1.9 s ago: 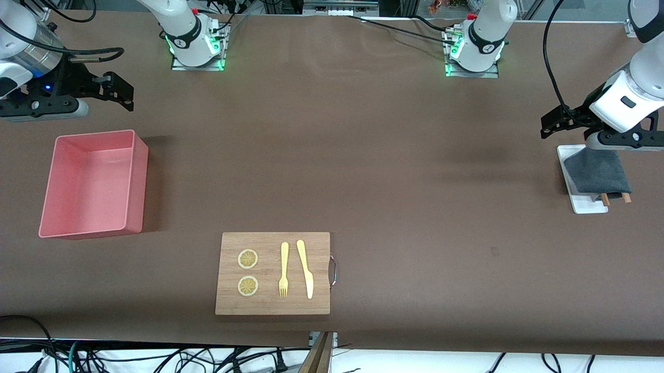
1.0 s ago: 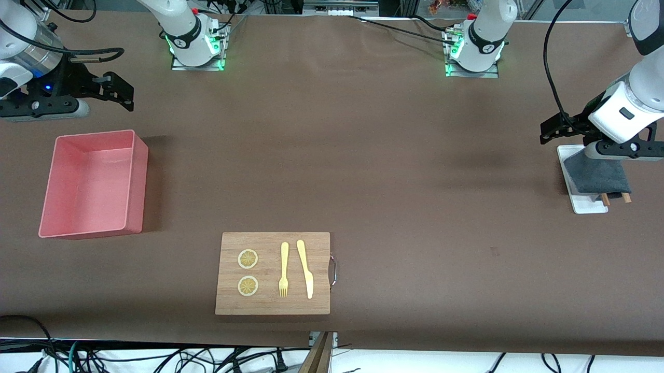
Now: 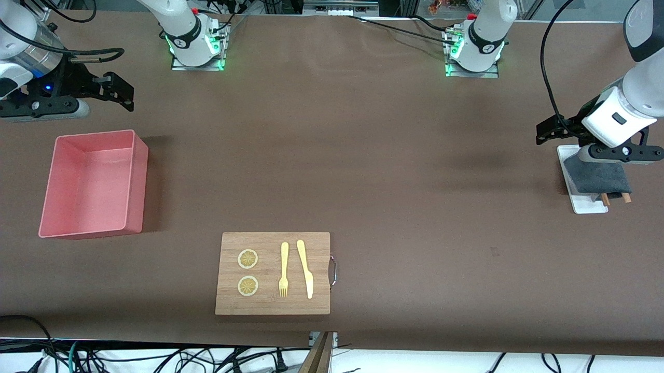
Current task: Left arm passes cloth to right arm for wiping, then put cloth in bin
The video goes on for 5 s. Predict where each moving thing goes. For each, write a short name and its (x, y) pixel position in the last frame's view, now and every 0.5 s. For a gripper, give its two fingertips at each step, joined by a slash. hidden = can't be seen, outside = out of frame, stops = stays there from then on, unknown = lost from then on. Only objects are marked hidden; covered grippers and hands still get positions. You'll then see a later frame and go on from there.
grey and pink cloth: (598, 170) (598, 170) (598, 170) (598, 170) (598, 170) (598, 170) (598, 170) (596, 170) (581, 173) (535, 181) (470, 187)
robot's left gripper: (539, 140)/(578, 142) (537, 129)/(576, 131) (551, 145)/(587, 156) (573, 172)/(599, 192) (577, 174)/(592, 200) (578, 169)/(591, 195) (577, 175)/(582, 189) (580, 182)/(580, 182) (577, 177)/(577, 178) (541, 172)/(541, 173) (467, 171)/(467, 172)
robot's right gripper: (87, 111)/(130, 108) (87, 111)/(130, 108) (87, 111)/(130, 108) (86, 111)/(129, 108) (85, 111)/(128, 109) (87, 113)/(130, 110) (101, 119)/(141, 112) (130, 124)/(162, 98) (154, 141)/(170, 107) (164, 147)/(165, 110) (188, 160)/(184, 125)

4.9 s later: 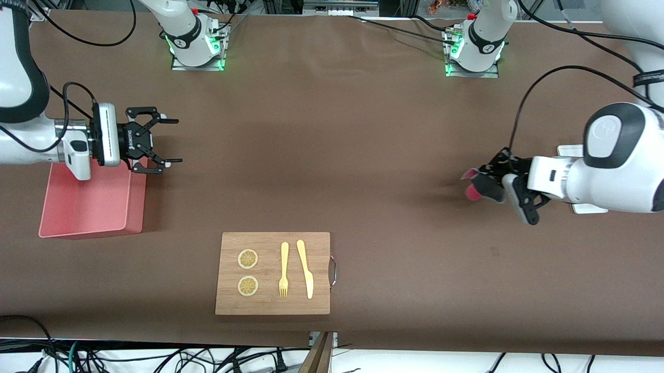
grey and pink cloth: (481, 185) (409, 193) (340, 181) (308, 169) (307, 170) (298, 181) (286, 193) (251, 186) (209, 165) (183, 161) (178, 171)
robot's left gripper: (479, 169)/(479, 170) (409, 177)/(409, 177) (339, 161)/(339, 162) (290, 143)/(291, 144) (289, 144)/(290, 144) (290, 144)/(290, 145) (288, 133)/(301, 153) (335, 149)/(354, 178) (403, 176)/(428, 201) (458, 188)/(488, 211) (507, 158)/(543, 177)
robot's right gripper: (183, 159)/(180, 123) (223, 172)/(222, 137) (275, 181)/(277, 146) (304, 186)/(308, 151) (314, 186)/(318, 159) (311, 181)/(311, 180) (286, 194)/(286, 194) (246, 186)/(246, 186) (199, 165)/(200, 164) (165, 154)/(166, 153) (165, 155)/(166, 155)

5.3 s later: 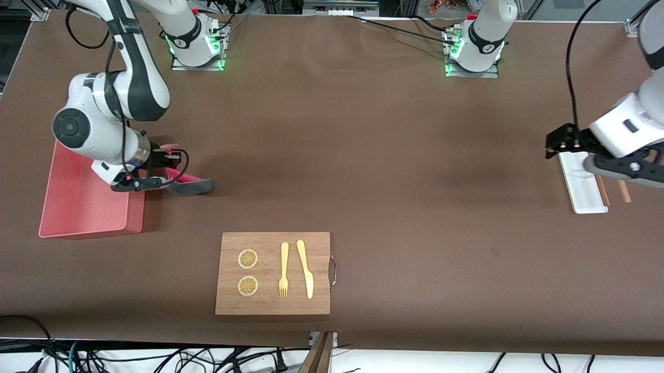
grey and pink cloth: (184, 178) (189, 180) (192, 186) (187, 185) (183, 181) (203, 182) (250, 181) (237, 185) (216, 189) (187, 187) (150, 178)
robot's left gripper: (546, 155)/(589, 165) (553, 150)/(596, 154) (546, 145)/(589, 149) stops
robot's right gripper: (172, 166)/(173, 166) (179, 168)/(180, 168) (189, 175)/(189, 175) (174, 172)/(175, 172) (178, 168)/(178, 168) (214, 171)/(215, 171) (268, 168)/(269, 168) (270, 169)/(270, 169) (216, 182)/(216, 182) (166, 184)/(166, 184) (142, 173)/(143, 173)

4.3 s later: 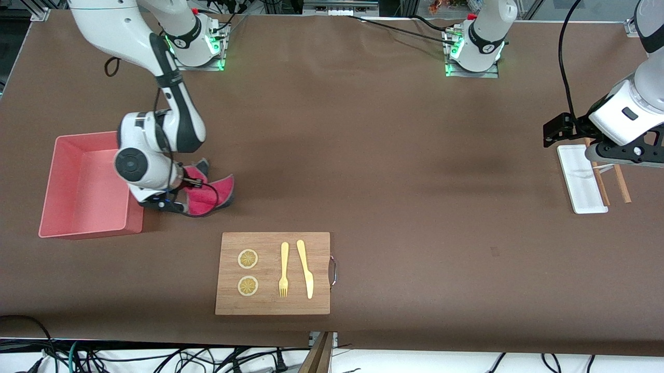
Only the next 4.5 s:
grey and pink cloth: (205, 191) (168, 182) (131, 174) (95, 166) (104, 177) (113, 187) (118, 193) stops
robot's right gripper: (191, 183)/(192, 183) (147, 182)/(148, 182) (122, 161)/(123, 161) (80, 154)/(81, 154) (70, 155)/(81, 154) (53, 156)/(88, 153) (54, 134)/(91, 129) (72, 119)/(111, 115) (61, 118)/(101, 116) (69, 119)/(110, 115)

